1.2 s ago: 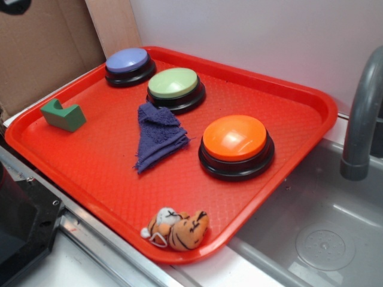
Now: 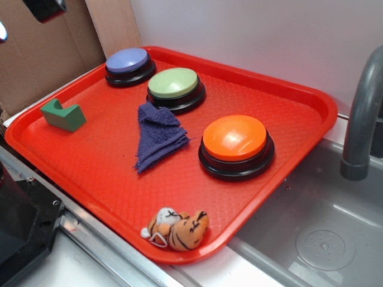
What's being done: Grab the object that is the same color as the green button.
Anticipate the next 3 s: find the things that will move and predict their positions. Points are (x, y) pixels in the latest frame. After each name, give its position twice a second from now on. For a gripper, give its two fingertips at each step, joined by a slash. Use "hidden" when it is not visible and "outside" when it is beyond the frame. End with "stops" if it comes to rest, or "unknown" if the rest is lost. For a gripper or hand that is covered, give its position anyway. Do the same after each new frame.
green arch block: (63, 116) (63, 116) (63, 116) (64, 116) (68, 109) (68, 88) (66, 63)
robot's right gripper: (3, 40)/(49, 18) (23, 77)/(63, 51) (39, 113)/(75, 91) (44, 131)/(78, 111) (53, 125)/(72, 115) (59, 91)/(79, 87) (68, 63)/(87, 64)

